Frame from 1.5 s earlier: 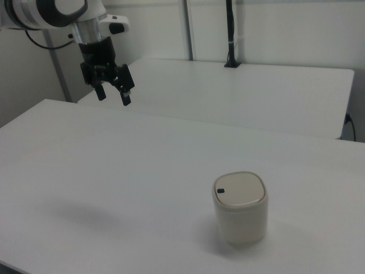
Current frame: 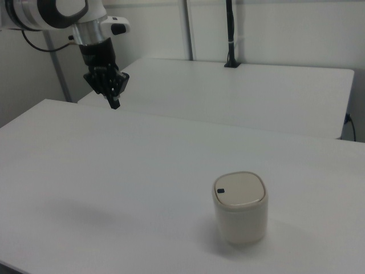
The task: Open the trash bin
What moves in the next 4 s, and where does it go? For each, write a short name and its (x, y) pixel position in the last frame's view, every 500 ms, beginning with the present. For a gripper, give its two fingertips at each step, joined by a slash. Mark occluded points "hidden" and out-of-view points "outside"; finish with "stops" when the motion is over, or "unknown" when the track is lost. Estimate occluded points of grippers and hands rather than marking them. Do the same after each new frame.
cream trash bin lid: (241, 189) (241, 189) (241, 189) (242, 190) (244, 189) (250, 181) (256, 173) stops
gripper: (118, 108)/(115, 107) (145, 117)/(145, 117) (199, 154)/(198, 154) (225, 183)/(225, 183) (227, 191)/(227, 191) (192, 151)/(192, 150) (152, 121)/(152, 121) (122, 110)/(121, 110) (126, 108)/(112, 108)

